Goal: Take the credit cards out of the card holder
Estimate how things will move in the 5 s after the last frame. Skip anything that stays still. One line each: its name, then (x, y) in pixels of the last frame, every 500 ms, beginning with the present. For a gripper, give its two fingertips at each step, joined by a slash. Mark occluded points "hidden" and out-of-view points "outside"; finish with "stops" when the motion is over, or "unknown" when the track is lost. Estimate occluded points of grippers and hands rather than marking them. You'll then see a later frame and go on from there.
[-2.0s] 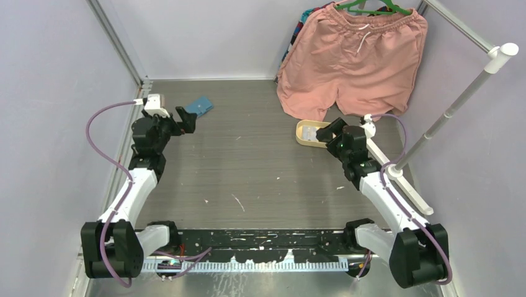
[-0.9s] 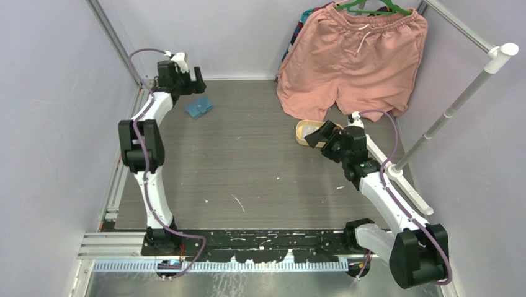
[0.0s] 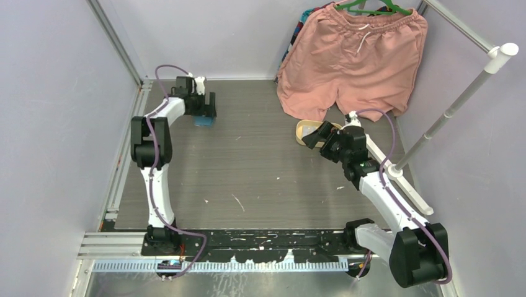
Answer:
blue card holder: (204, 114) (210, 117) (210, 117) (209, 117) (210, 117) (216, 131) (222, 144) (229, 162) (241, 182) (247, 185) (248, 186)
robot's left gripper: (199, 114)/(218, 115) (205, 127)/(223, 128) (201, 124)/(220, 122) (204, 114)/(224, 108) (201, 123)/(221, 116) (203, 123)/(218, 118) (208, 136)/(221, 132) (222, 166)/(237, 167) (234, 185)/(247, 188) (238, 188)/(251, 191) (240, 189)/(253, 193)
robot's right gripper: (304, 138)/(321, 148) (302, 138)/(318, 148) (302, 137)/(318, 146) (302, 137)/(318, 146) (302, 136)/(318, 146) (303, 136)/(319, 146) (304, 137)/(321, 147) (302, 126)/(321, 134) (299, 126)/(307, 127) (296, 127)/(302, 128) (295, 129)/(297, 130)

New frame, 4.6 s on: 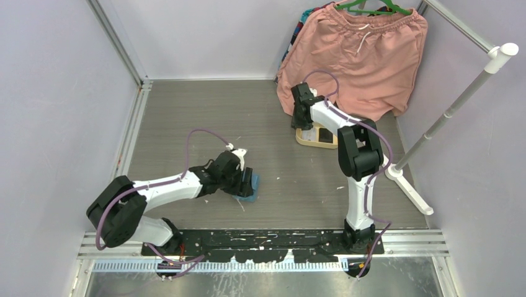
blue card holder: (247, 185) (248, 186) (248, 187) (254, 180) (260, 174) (265, 169) (264, 168) (264, 168) (262, 165) (262, 168) (257, 171)
beige oval tray: (319, 135) (311, 135) (303, 135) (295, 135) (287, 134) (281, 134) stops
robot's left gripper: (239, 189)/(252, 192) (240, 189)/(253, 193) (239, 190)/(253, 193) (238, 190)/(252, 193) (249, 174)/(264, 179) (253, 160)/(272, 167) (241, 158)/(260, 165) (240, 163)/(260, 167) (242, 160)/(262, 164) (248, 155)/(267, 159) (255, 154)/(273, 158)
robot's right gripper: (296, 128)/(302, 129) (293, 130)/(294, 130) (279, 131)/(280, 132) (257, 130)/(261, 130) (255, 115)/(271, 115) (288, 161)/(308, 160) (269, 166)/(284, 161) (265, 170)/(276, 166) (267, 166)/(268, 166) (270, 172)/(270, 172) (262, 173)/(262, 173)

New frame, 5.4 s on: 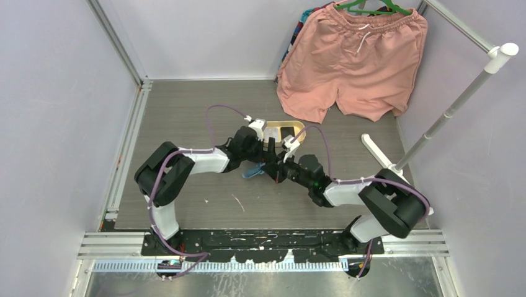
blue card holder: (257, 168) (265, 167) (274, 176) (293, 184) (292, 187) (270, 176) (275, 185) (277, 188) stops
robot's left gripper: (259, 155)/(277, 160) (261, 156)/(280, 160) (252, 161)/(269, 163) (260, 173)/(275, 173) (267, 178)/(278, 173) (235, 167)/(248, 159) (226, 172)/(242, 166) (224, 172)/(241, 166) (219, 172)/(236, 165) stops
robot's right gripper: (262, 166)/(263, 166) (266, 153)/(266, 153) (280, 172)/(280, 172) (300, 169)/(301, 169) (291, 172)/(292, 172) (257, 149)/(258, 148) (280, 159)/(298, 160) (260, 176)/(285, 174) (255, 166)/(277, 166) (261, 180)/(279, 179) (271, 182)/(271, 182)

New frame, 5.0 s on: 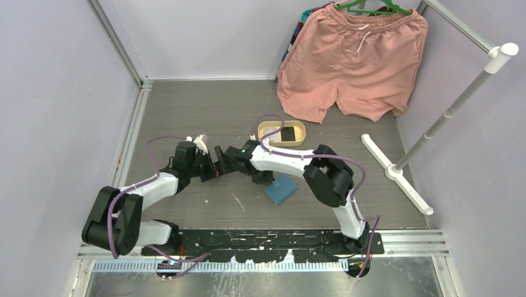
blue card holder: (280, 190) (281, 190) (282, 190) (284, 190) (286, 190) (286, 190) (286, 190) (286, 190) (285, 188) (267, 178) (261, 172)
robot's left gripper: (221, 175)/(237, 168) (222, 175)/(237, 169) (224, 175)/(239, 169) (225, 176)/(239, 171) (226, 176)/(239, 171) (227, 177)/(240, 171) (228, 176)/(241, 171) (229, 175)/(242, 170) (231, 174)/(243, 168) (239, 174)/(247, 165) (247, 175)/(251, 163)
robot's right gripper: (271, 182)/(271, 182) (268, 179)/(278, 178) (266, 185)/(277, 183) (269, 188)/(277, 186) (274, 186)/(274, 186) (273, 186)/(296, 182) (269, 194)/(293, 193) (269, 197)/(292, 194) (282, 192)/(282, 192) (265, 184)/(266, 183) (266, 175)/(267, 174)

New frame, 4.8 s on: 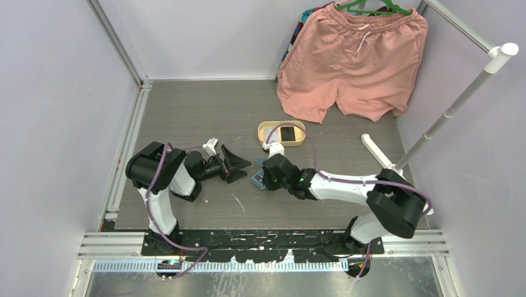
blue card holder: (263, 175) (258, 167) (259, 165) (263, 163) (263, 159) (257, 164) (254, 171) stops
robot's left gripper: (247, 173)/(251, 163) (251, 176)/(254, 162) (253, 170)/(254, 166) (257, 165)/(257, 164) (254, 163)/(254, 162) (242, 165)/(243, 165) (240, 168)/(241, 168) (242, 168)/(242, 168) (239, 172)/(246, 169) (246, 165)/(251, 160) (240, 169)/(243, 164)
robot's right gripper: (265, 179)/(266, 179) (262, 169)/(263, 168) (263, 168)/(264, 168) (270, 167)/(273, 166) (284, 161)/(301, 164) (239, 159)/(253, 156) (238, 162)/(248, 166) (246, 161)/(255, 166) stops

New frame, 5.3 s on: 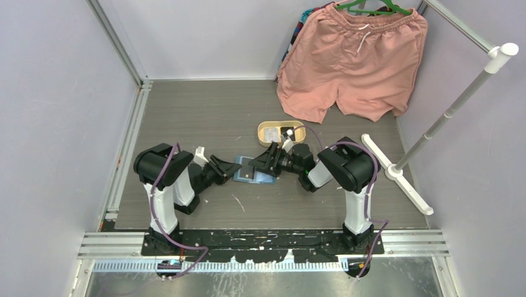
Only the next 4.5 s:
robot's right gripper: (249, 163)/(256, 168) (248, 163)/(255, 168) (249, 162)/(257, 168) (248, 161)/(258, 167) (245, 160)/(254, 166) (245, 160)/(252, 168) (245, 162)/(250, 170) (244, 163)/(249, 171) stops

